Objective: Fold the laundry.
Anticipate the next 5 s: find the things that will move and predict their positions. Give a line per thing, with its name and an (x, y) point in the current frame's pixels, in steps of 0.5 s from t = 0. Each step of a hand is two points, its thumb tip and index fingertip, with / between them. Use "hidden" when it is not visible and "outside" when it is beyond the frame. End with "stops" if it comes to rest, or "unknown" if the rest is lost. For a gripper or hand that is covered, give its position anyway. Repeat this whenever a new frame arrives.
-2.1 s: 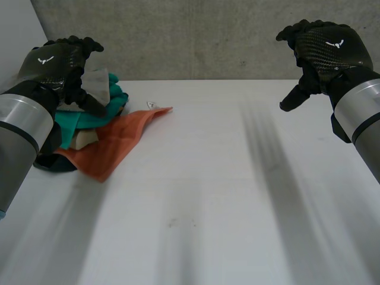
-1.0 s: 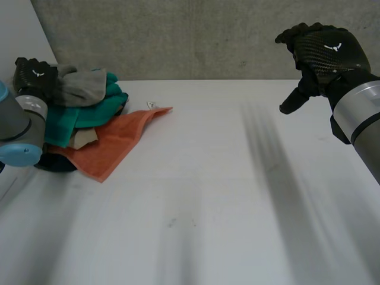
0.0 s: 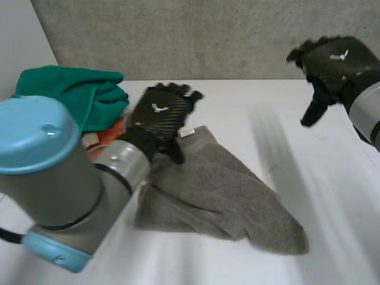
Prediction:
grey towel: (211, 190) (211, 190) (208, 190) (218, 160) (217, 161) (208, 148) (211, 145) (246, 141) (228, 116) (230, 136) (229, 157)
left robot hand: (180, 161)/(200, 96) (125, 176)/(151, 134) (140, 154)/(151, 140) (142, 136)/(156, 111) (145, 131)/(160, 106) (151, 104)/(171, 66) (135, 114)/(152, 77) (142, 98)/(150, 74) (139, 123)/(147, 103) (140, 151)/(151, 130) (135, 183)/(147, 164)
right robot hand: (305, 123)/(289, 59) (274, 237)/(247, 182) (258, 232)/(245, 201) (277, 124)/(262, 97) (289, 190)/(267, 141) (243, 230)/(232, 178) (325, 142)/(320, 114) (344, 104)/(335, 77) (321, 126)/(310, 105) (321, 171)/(313, 141) (344, 203)/(331, 175)

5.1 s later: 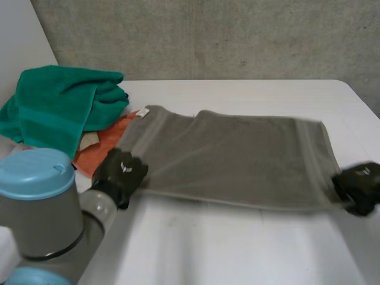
grey towel: (229, 160) (239, 166) (248, 172) (255, 172) (259, 170) (263, 167) (258, 168) (250, 170) (238, 172) (218, 174) (228, 170)
left robot hand: (134, 190)/(146, 171) (146, 167)/(156, 150) (157, 144)/(165, 129) (159, 138)/(170, 114) (156, 141)/(171, 103) (153, 145)/(173, 91) (151, 149)/(172, 91) (150, 152)/(170, 93) (150, 152)/(168, 91) (162, 150)/(176, 90) (201, 188)/(210, 140)
right robot hand: (349, 208)/(335, 181) (347, 188)/(334, 163) (344, 168)/(333, 145) outside outside outside outside outside (286, 176)/(273, 148) (217, 188)/(196, 145) (253, 185)/(240, 145)

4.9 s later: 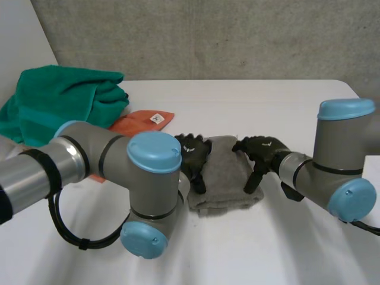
grey towel: (223, 174) (249, 156) (276, 138) (302, 124) (325, 124) (348, 124) (357, 124) stops
green towel: (64, 106) (64, 106) (64, 106) (64, 106) (64, 106) (64, 106) (67, 106) (104, 99) (160, 131) (217, 190) (213, 183)
left robot hand: (201, 191)/(209, 143) (199, 178)/(213, 127) (197, 166)/(218, 110) (195, 153)/(220, 94) (191, 142)/(213, 79) (187, 130)/(206, 64) (86, 92)/(90, 45) (120, 101)/(131, 75) (154, 130)/(171, 92) (143, 179)/(162, 129) (156, 161)/(168, 146)
right robot hand: (248, 190)/(234, 148) (274, 164)/(263, 129) (300, 138)/(292, 110) (321, 118)/(316, 95) outside outside (303, 151)/(285, 101) (309, 189)/(285, 137) (309, 202)/(283, 150) (294, 232)/(262, 182) (279, 219)/(259, 188)

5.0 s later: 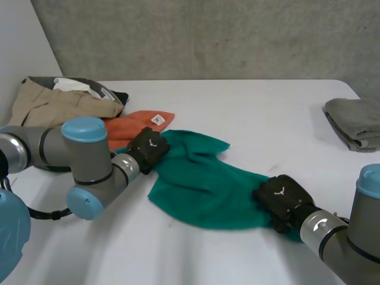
green towel: (211, 185) (233, 163) (218, 171) (217, 169) (223, 172) (228, 175) (219, 177) (217, 175) (217, 173) (218, 173) (222, 150)
left robot hand: (157, 163)/(168, 148) (153, 147)/(170, 122) (165, 156)/(181, 131) (160, 144)/(174, 117) (160, 154)/(175, 126) (160, 164)/(176, 136) (148, 157)/(161, 130) (143, 156)/(156, 130) (143, 155)/(156, 130) (144, 153)/(156, 129) (139, 123)/(150, 103)
right robot hand: (276, 226)/(255, 195) (313, 139)/(295, 116) (297, 143)/(283, 95) (249, 232)/(234, 183) (265, 193)/(246, 156) (286, 154)/(265, 127) (307, 213)/(290, 173) (310, 212)/(303, 185) (307, 201)/(302, 182) (306, 194)/(298, 177) (314, 153)/(305, 139)

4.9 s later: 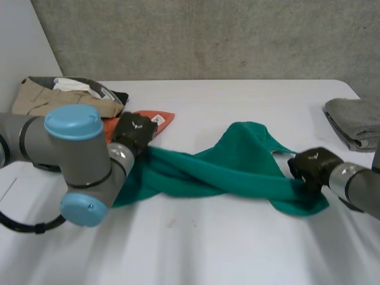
green towel: (218, 172) (224, 84) (213, 131) (220, 142) (208, 133) (212, 123) (221, 95) (224, 111) (225, 148) (228, 150) (230, 151)
left robot hand: (144, 151)/(156, 128) (130, 67)/(140, 49) (150, 144)/(163, 117) (149, 126)/(164, 95) (138, 97)/(151, 64) (134, 88)/(145, 58) (132, 51)/(138, 27) (138, 95)/(146, 73) (144, 175)/(157, 151) (133, 181)/(145, 158) (126, 184)/(138, 160)
right robot hand: (304, 189)/(294, 173) (331, 68)/(322, 53) (294, 166)/(281, 133) (293, 179)/(281, 138) (293, 165)/(290, 142) (318, 122)/(315, 105) (339, 60)/(333, 42) (339, 91)/(331, 72) (332, 168)/(323, 146) (350, 171)/(341, 150) (359, 175)/(350, 154)

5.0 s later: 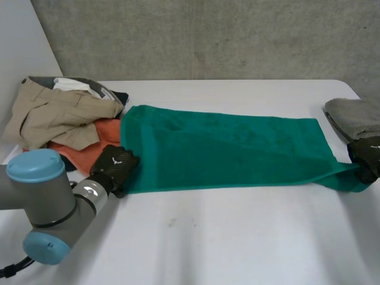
green towel: (230, 151) (231, 151) (230, 156) (233, 160) (232, 156) (230, 156) (230, 158) (230, 166) (230, 169) (232, 169) (235, 170)
left robot hand: (126, 184)/(138, 160) (128, 174)/(139, 153) (120, 172)/(131, 150) (122, 157)/(130, 136) (126, 141)/(134, 110) (125, 155)/(135, 107) (123, 173)/(135, 123) (121, 172)/(133, 119) (134, 170)/(148, 114) (144, 165)/(158, 108) (145, 160)/(157, 101)
right robot hand: (359, 175)/(350, 154) (361, 177)/(350, 156) (359, 172)/(347, 151) (345, 149)/(334, 129) (338, 136)/(328, 109) (344, 152)/(333, 116) (307, 170)/(298, 149) (219, 172)/(212, 155) (252, 192)/(237, 161) (266, 195)/(244, 152) (215, 178)/(189, 133)

